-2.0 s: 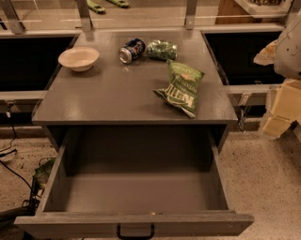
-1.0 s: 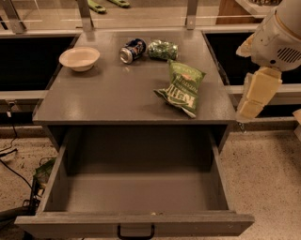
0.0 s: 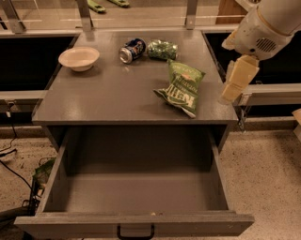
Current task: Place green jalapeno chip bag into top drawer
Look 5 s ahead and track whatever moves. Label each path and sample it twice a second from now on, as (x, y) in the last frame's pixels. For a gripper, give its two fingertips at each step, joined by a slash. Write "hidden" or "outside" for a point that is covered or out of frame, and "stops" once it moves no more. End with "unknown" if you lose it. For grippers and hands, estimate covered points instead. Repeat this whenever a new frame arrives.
robot gripper: (223, 102)/(223, 45) (203, 96)/(207, 45) (198, 92)/(205, 44) (191, 87)/(199, 42) (190, 90)/(198, 46) (186, 101)/(192, 60) (184, 105)/(188, 67) (177, 102)/(181, 68) (176, 106)/(180, 72) (174, 107)/(179, 78) (173, 103)/(176, 86)

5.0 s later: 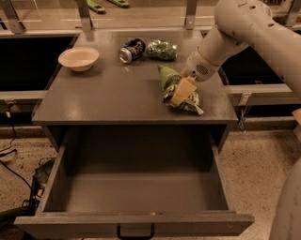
green jalapeno chip bag: (181, 90) (181, 90) (181, 89) (184, 84) (190, 83) (197, 84) (205, 84) (195, 94) (185, 103) (187, 117) (190, 129)
robot gripper: (173, 103)/(176, 86) (174, 101)/(176, 89) (175, 99)/(176, 89) (180, 94)/(181, 85) (186, 94)/(186, 84) (193, 95)/(193, 84) (199, 97)/(199, 85) (192, 107)/(191, 94) (184, 117)/(184, 104) (185, 132)/(186, 119) (187, 143)/(188, 130)

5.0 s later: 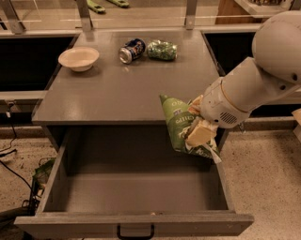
green jalapeno chip bag: (190, 129) (184, 136) (180, 147) (176, 159) (166, 167) (166, 169) (166, 171) (165, 170) (163, 170) (162, 170) (161, 173)
robot gripper: (187, 143)/(188, 130) (182, 153)/(182, 139) (177, 165)/(177, 151) (172, 177)/(173, 164) (162, 183)/(163, 171) (161, 185)/(163, 173) (159, 187)/(161, 175) (158, 186)/(161, 174) (156, 183)/(158, 172) (155, 182)/(157, 171) (155, 185)/(157, 174)

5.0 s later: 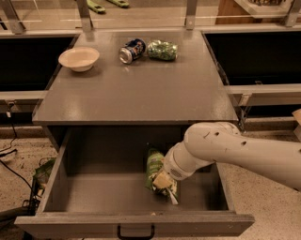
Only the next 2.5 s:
robot gripper: (155, 185)/(157, 174) (154, 187)/(156, 177) (153, 187)/(155, 177) (153, 188)/(156, 176) (152, 196)/(157, 169) (151, 203)/(159, 162)

